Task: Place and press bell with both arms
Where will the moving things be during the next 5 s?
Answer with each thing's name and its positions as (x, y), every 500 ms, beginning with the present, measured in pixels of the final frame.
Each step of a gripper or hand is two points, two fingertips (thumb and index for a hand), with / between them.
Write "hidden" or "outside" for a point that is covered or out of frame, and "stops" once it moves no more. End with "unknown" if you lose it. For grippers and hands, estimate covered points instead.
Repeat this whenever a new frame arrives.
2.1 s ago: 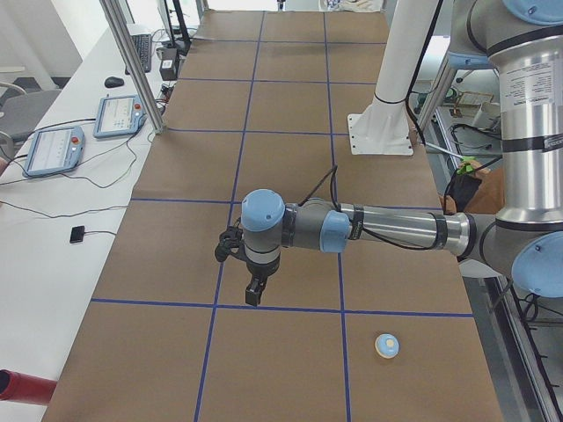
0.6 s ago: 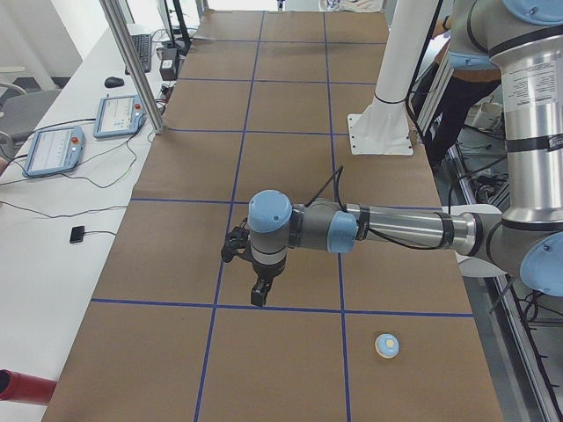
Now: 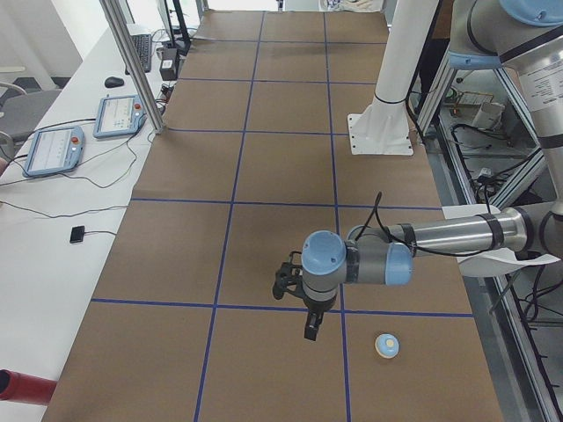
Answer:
small blue bell: (387, 345) (387, 345) (387, 345) (387, 345) (387, 345) (387, 345) (387, 345) (388, 345) (388, 345) (384, 327) (366, 284)
left gripper: (310, 339)/(311, 338) (330, 349)/(332, 347) (349, 359)/(352, 356) (365, 366)/(369, 362) (368, 365)/(374, 360) (371, 364)/(379, 357) (374, 363)/(382, 356) (376, 362)/(384, 355) (379, 362)/(386, 354) (375, 342)/(384, 335) (357, 298)/(367, 291)
hand on the left: outside outside outside outside outside outside outside outside (44, 52)/(43, 56) (76, 70)/(79, 68) (106, 86)/(112, 78)
hand on the right: outside outside outside outside outside outside outside outside (104, 18)/(105, 24) (87, 45)/(89, 50) (74, 67)/(77, 71)

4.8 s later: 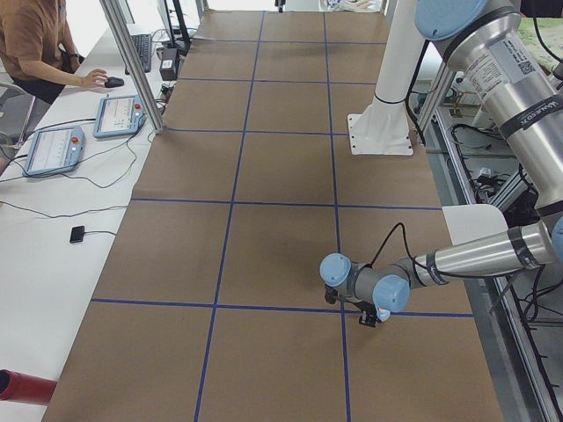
small blue bell: (381, 311) (341, 240) (306, 178) (280, 132) (274, 124) stops
left gripper: (371, 326)/(382, 319) (333, 251)/(343, 245) (300, 187)/(308, 182) (275, 139)/(281, 135) (271, 130)/(276, 125) (272, 131)/(277, 127) (273, 132)/(278, 128) (272, 135)/(277, 130) (265, 144)/(269, 141) (258, 153)/(262, 152) (252, 166)/(255, 165)
right gripper: (279, 12)/(281, 12) (278, 12)/(281, 12) (278, 12)/(281, 12) (278, 13)/(281, 13) (278, 13)/(280, 13) (277, 13)/(280, 13) (277, 13)/(280, 13) (276, 16)/(279, 16) (271, 34)/(274, 34) (265, 53)/(268, 53) (265, 74)/(267, 74)
hand on the left: (103, 85)/(108, 77) (111, 86)/(118, 80) (115, 87)/(122, 81) stops
hand on the right: (74, 67)/(77, 71) outside outside (128, 48)/(136, 45) (139, 45)/(147, 41) stops

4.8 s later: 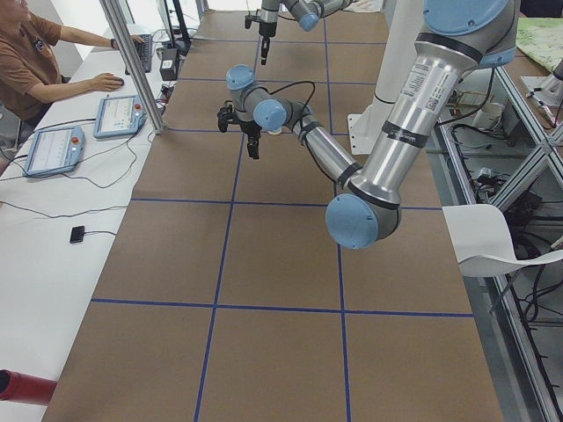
left gripper: (254, 159)/(257, 158) (249, 176)/(251, 175) (244, 192)/(246, 191) (244, 193)/(248, 192) (244, 193)/(248, 193) (244, 193)/(247, 193) (245, 198)/(248, 198) (242, 221)/(245, 221) (236, 252)/(240, 252) (231, 283)/(235, 283) (236, 288)/(240, 288)
right gripper: (262, 64)/(265, 64) (269, 89)/(271, 89) (274, 112)/(277, 112) (272, 119)/(275, 119) (270, 119)/(273, 119) (268, 117)/(271, 117) (262, 90)/(265, 90) (263, 62)/(265, 62) (266, 36)/(268, 36) (269, 10)/(272, 10) (270, 8)/(273, 8)

